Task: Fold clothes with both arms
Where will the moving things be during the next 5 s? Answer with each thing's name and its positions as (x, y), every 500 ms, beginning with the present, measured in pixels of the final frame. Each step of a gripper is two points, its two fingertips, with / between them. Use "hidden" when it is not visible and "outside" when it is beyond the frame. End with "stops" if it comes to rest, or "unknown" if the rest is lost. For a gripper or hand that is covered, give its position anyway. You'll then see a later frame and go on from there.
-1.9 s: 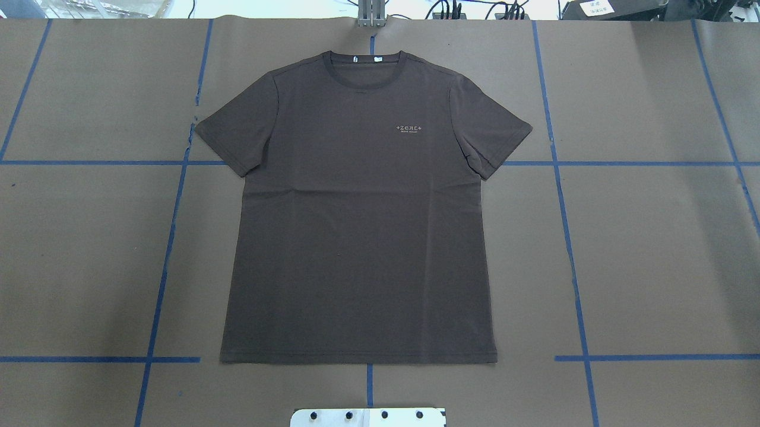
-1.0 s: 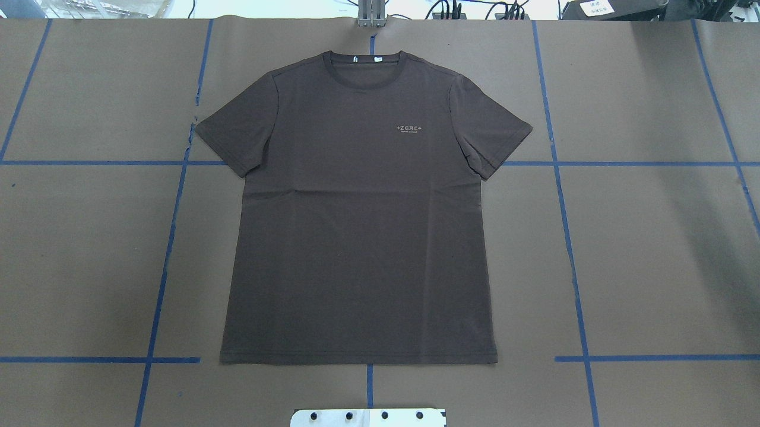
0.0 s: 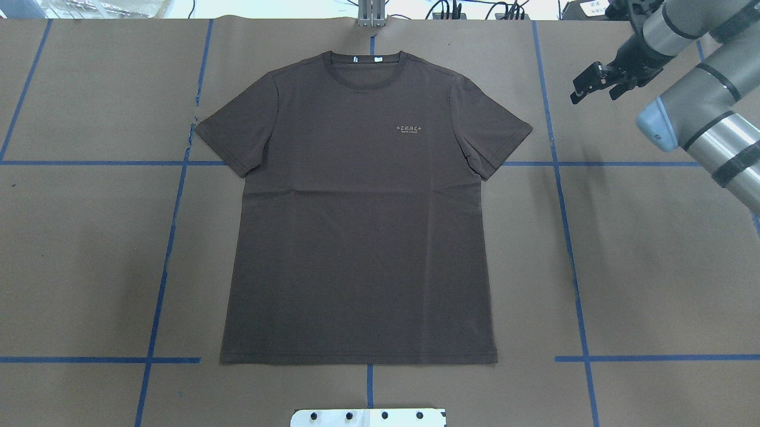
robot's left gripper: outside outside outside outside outside outside outside outside outside outside outside/(6, 57)
robot's right gripper: (572, 102)/(608, 97) (521, 106)/(558, 101) (505, 116)/(542, 111) (510, 125)/(545, 120) (511, 129)/(542, 125) (521, 130)/(526, 129) (510, 120)/(511, 120) (459, 101)/(460, 100) (417, 109)/(419, 109) (406, 118)/(433, 110) (431, 112)/(472, 110)

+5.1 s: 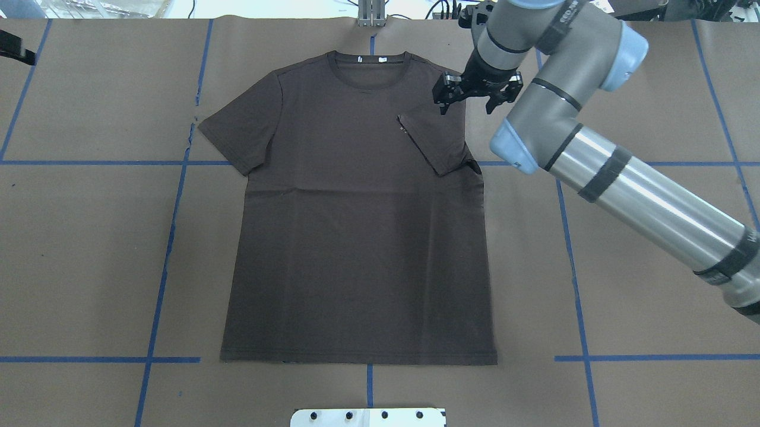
robot's left gripper: outside/(30, 61) (127, 106)/(169, 100) (180, 120)/(217, 111) (180, 118)/(217, 110) (186, 122)/(222, 115) (189, 126)/(225, 120) (193, 128)/(224, 123) (202, 126)/(219, 123) (216, 119)/(218, 119) (267, 95)/(268, 94) (325, 107)/(326, 106)
robot's right gripper: (442, 112)/(484, 111) (490, 118)/(536, 119) (500, 128)/(547, 129) stops

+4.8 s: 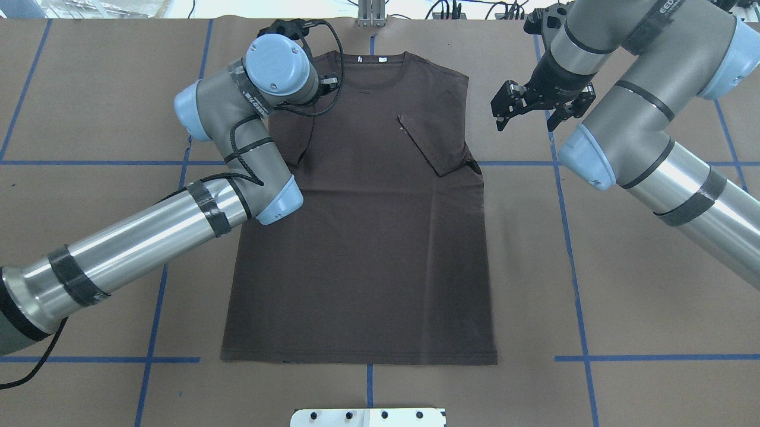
robot's left gripper: (312, 97)/(313, 97) (326, 116)/(337, 112) (313, 124)/(351, 115) (258, 142)/(303, 138) (240, 146)/(287, 142) (239, 145)/(286, 142) (239, 145)/(286, 142) (239, 145)/(287, 141) (236, 146)/(283, 142) (213, 233)/(259, 218) (226, 346)/(271, 323)
robot's right gripper: (500, 128)/(546, 128) (502, 129)/(548, 129) (505, 142)/(551, 142) (486, 215)/(530, 220) (470, 305)/(516, 313) (471, 341)/(517, 348) (470, 350)/(513, 356) (485, 354)/(495, 356) (487, 354)/(488, 355) (482, 352)/(484, 352) (477, 343)/(478, 343)

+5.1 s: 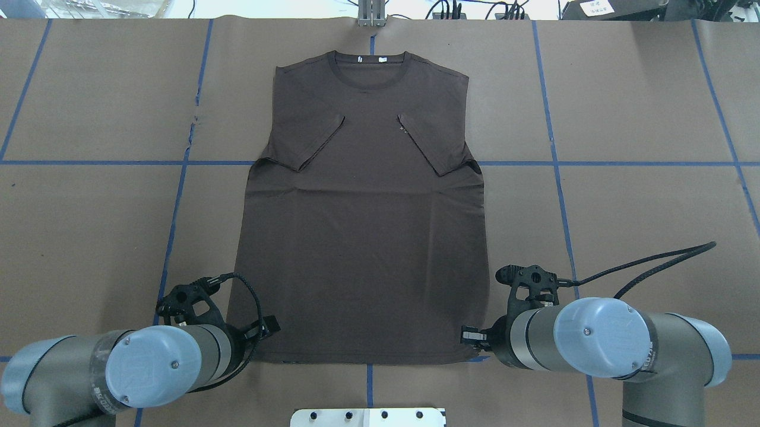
dark brown T-shirt: (362, 212) (362, 212) (362, 212) (362, 212) (362, 214) (364, 216) (369, 245) (373, 285) (371, 267) (368, 247) (364, 225)
robot's left gripper: (224, 353)/(268, 329) (211, 365)/(256, 342) (211, 363)/(253, 342) (214, 361)/(251, 342) (236, 351)/(238, 350) (242, 349)/(244, 348) (255, 378)/(257, 377) outside (247, 403)/(249, 402) (233, 321)/(234, 320) (232, 222)/(234, 222)
robot's right gripper: (476, 342)/(478, 342) (476, 339)/(477, 339) (476, 337)/(478, 337) (477, 335)/(478, 335) (479, 332)/(480, 332) (486, 330)/(487, 330) (513, 365)/(515, 365) (537, 409)/(539, 410) (511, 338)/(513, 338) (500, 239)/(501, 239) (482, 159)/(483, 160)

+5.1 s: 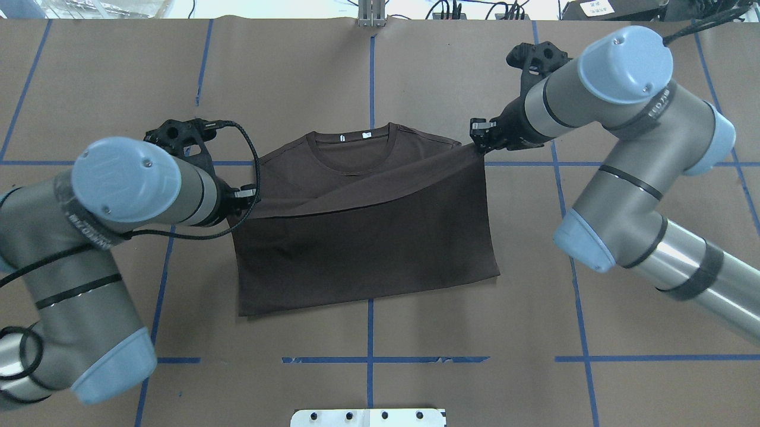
dark brown T-shirt: (363, 221) (361, 204) (361, 196) (361, 200) (361, 202) (361, 202) (361, 202) (361, 202) (361, 202) (361, 202) (365, 206)
robot's left gripper: (235, 211)/(236, 210) (225, 163)/(227, 162) (228, 150)/(229, 149) (237, 147)/(239, 146) (217, 148)/(251, 141) (206, 149)/(253, 139) stops
robot's right gripper: (480, 150)/(481, 150) (471, 111)/(472, 112) (473, 102)/(474, 102) (465, 103)/(467, 103) (461, 120)/(490, 126) (458, 161)/(497, 169) (455, 203)/(491, 208) (470, 215)/(487, 217) (478, 221)/(492, 223) (476, 236)/(491, 237) (480, 243)/(481, 243)

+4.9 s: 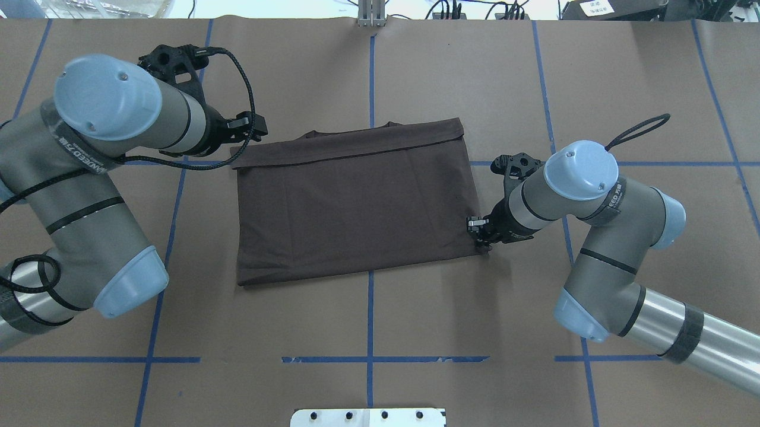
dark brown T-shirt: (361, 202) (399, 238) (436, 275) (454, 292) (454, 292) (454, 292) (454, 292) (454, 292) (450, 290) (409, 265) (374, 226)
robot's left gripper: (208, 147)/(257, 136) (209, 146)/(258, 134) (215, 150)/(264, 136) (259, 235)/(302, 210) (286, 304)/(321, 277) (292, 308)/(324, 281) (300, 319)/(329, 293) (313, 320)/(323, 311) (312, 304)/(312, 304) (277, 228)/(278, 228) (278, 131)/(279, 131)
robot's right gripper: (478, 243)/(482, 243) (512, 273)/(513, 273) (565, 386)/(566, 386) (529, 356)/(563, 351) (510, 286)/(555, 284) (508, 279)/(553, 278) (509, 277)/(554, 277) (510, 276)/(555, 275) (513, 271)/(558, 271) (518, 267)/(563, 268) (518, 263)/(563, 264)

